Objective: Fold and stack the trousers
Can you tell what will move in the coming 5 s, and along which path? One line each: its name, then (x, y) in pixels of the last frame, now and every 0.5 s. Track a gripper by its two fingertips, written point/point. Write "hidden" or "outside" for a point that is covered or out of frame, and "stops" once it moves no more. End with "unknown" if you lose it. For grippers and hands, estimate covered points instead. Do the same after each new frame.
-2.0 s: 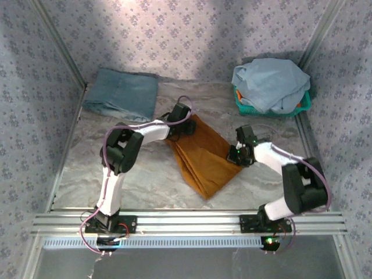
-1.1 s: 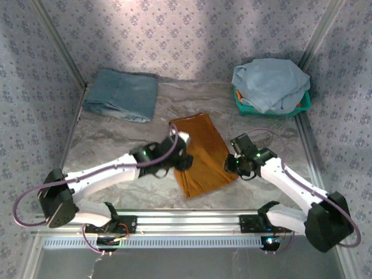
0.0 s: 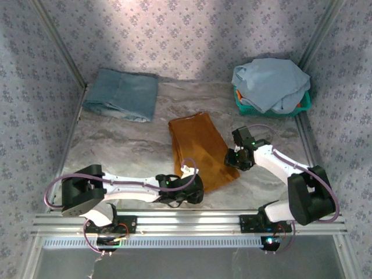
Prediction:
robot's left gripper: (190, 192)/(200, 194) (194, 193)/(194, 193) (190, 193)/(190, 193) (184, 191)/(184, 191) (176, 188)/(176, 188) (175, 188)/(175, 188) (174, 188)/(174, 188) (174, 188)/(174, 188) (171, 188)/(171, 188) (163, 190)/(163, 191) (175, 188)/(187, 192)
robot's right gripper: (227, 163)/(233, 164) (229, 162)/(233, 164) (234, 163)/(235, 164) (232, 168)/(238, 170) (228, 176)/(233, 178) (220, 182)/(225, 183) (221, 182)/(224, 182) (225, 181)/(225, 181) (228, 177)/(229, 177) (232, 176)/(232, 176) (226, 177)/(233, 178)

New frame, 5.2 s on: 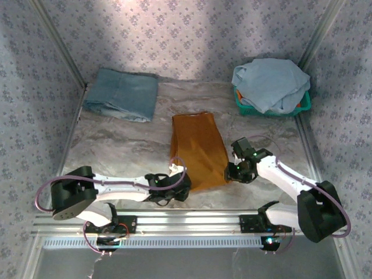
brown trousers: (198, 153) (198, 153) (195, 155) (192, 156) stops
robot's left gripper: (179, 189)/(185, 191) (181, 189)/(181, 189) (177, 187)/(177, 187) (166, 191)/(166, 191) (167, 190)/(167, 190) (166, 190)/(166, 190) (167, 188)/(167, 188) (155, 182)/(172, 185) (152, 128)/(166, 125) (173, 121)/(173, 121) (167, 123)/(167, 123)
robot's right gripper: (227, 178)/(233, 179) (231, 178)/(231, 178) (233, 177)/(233, 177) (234, 175)/(238, 176) (220, 189)/(228, 189) (219, 189)/(219, 189) (225, 184)/(225, 184) (221, 168)/(231, 169) (204, 127)/(214, 128) (204, 123)/(204, 123) (199, 118)/(202, 119)

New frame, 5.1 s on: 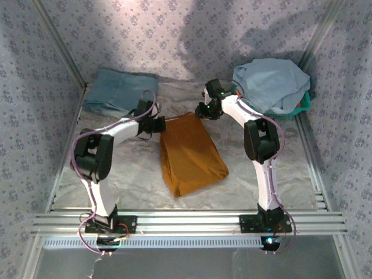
brown trousers: (190, 155) (190, 158) (190, 161) (193, 160) (197, 159) (197, 159) (197, 159) (197, 159) (197, 159) (197, 157) (196, 152)
folded blue jeans: (123, 95) (123, 95) (123, 95) (123, 95) (123, 95) (128, 97) (142, 101) (148, 102) (153, 103) (157, 104) (157, 104)
robot's left gripper: (164, 127)/(164, 127) (137, 136)/(152, 132) (156, 128)/(167, 127) (152, 153)/(163, 152) (134, 119)/(150, 116) (142, 115)/(146, 115) (170, 117)/(171, 117) (167, 120)/(184, 119) (152, 155)/(170, 153) (163, 159)/(167, 159) (160, 153)/(161, 153)
robot's right gripper: (198, 116)/(204, 117) (195, 130)/(203, 130) (191, 173)/(198, 172) (211, 153)/(220, 154) (210, 141)/(221, 142) (214, 145)/(225, 146) (218, 144)/(228, 146) (221, 146)/(234, 149) (224, 157)/(238, 160) (227, 164)/(235, 167) (229, 158)/(229, 158)

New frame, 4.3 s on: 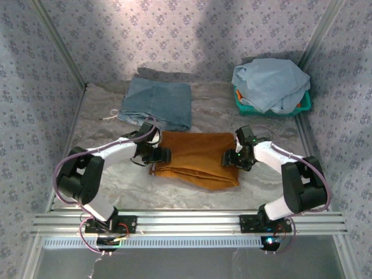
brown trousers: (197, 159) (196, 154) (196, 151) (199, 156) (201, 160) (205, 163) (205, 158) (206, 163) (208, 166) (209, 167) (211, 167)
robot's left gripper: (157, 161)/(169, 159) (162, 157)/(163, 157) (159, 147)/(159, 147) (152, 169)/(168, 167) (156, 159)/(169, 157) (174, 157)/(174, 157) (172, 151)/(173, 151) (171, 154)/(173, 153) (167, 174)/(180, 171) (170, 178)/(186, 175) (160, 176)/(178, 175)
robot's right gripper: (224, 164)/(237, 167) (229, 163)/(229, 164) (229, 155)/(229, 155) (232, 167)/(232, 167) (232, 167)/(232, 167) (236, 168)/(236, 168) (236, 159)/(236, 159) (235, 157)/(236, 157) (235, 166)/(236, 166) stops

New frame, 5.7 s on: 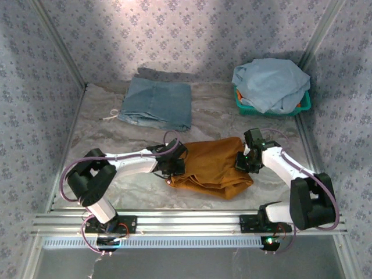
brown trousers: (213, 167) (210, 166) (197, 143) (181, 115) (173, 108) (165, 102) (157, 95) (156, 96) (157, 97) (155, 98) (148, 96)
folded blue jeans: (157, 104) (157, 104) (157, 104) (157, 104) (157, 104) (157, 105) (157, 105) (157, 105) (156, 106) (154, 107) (148, 106)
robot's left gripper: (178, 174)/(180, 174) (176, 168)/(179, 168) (172, 155)/(174, 155) (147, 113)/(149, 113) (131, 91)/(133, 90) (131, 94)/(133, 94) (116, 99)/(133, 96) (116, 80)/(130, 78) (133, 107)/(137, 105) (148, 102)/(168, 101) (172, 110)/(190, 111)
robot's right gripper: (237, 168)/(237, 168) (237, 163)/(237, 163) (236, 153)/(236, 153) (210, 115)/(211, 115) (188, 91)/(188, 91) (186, 98)/(186, 99) (188, 101)/(196, 104) (186, 95)/(188, 95) (185, 115)/(185, 115) (204, 103)/(213, 107) (231, 121)/(241, 128)

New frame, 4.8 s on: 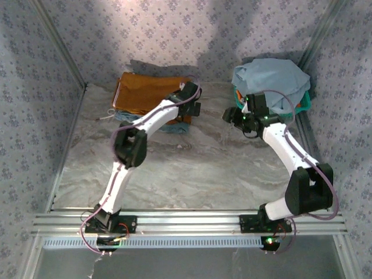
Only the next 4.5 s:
brown trousers: (153, 98) (140, 95) (108, 90) stops
folded blue jeans: (153, 107) (140, 105) (109, 99) stops
robot's left gripper: (174, 106)/(193, 109) (157, 109)/(174, 106) (127, 101)/(141, 93) (131, 102)/(147, 95) (134, 105)/(157, 105) (105, 140)/(126, 137) (104, 141)/(124, 139) (105, 134)/(125, 132) stops
robot's right gripper: (225, 116)/(236, 122) (232, 120)/(242, 126) (232, 121)/(242, 128) (235, 123)/(246, 129) (240, 116)/(259, 122) (244, 131)/(266, 131) (245, 135)/(265, 134) (250, 133)/(270, 135) stops

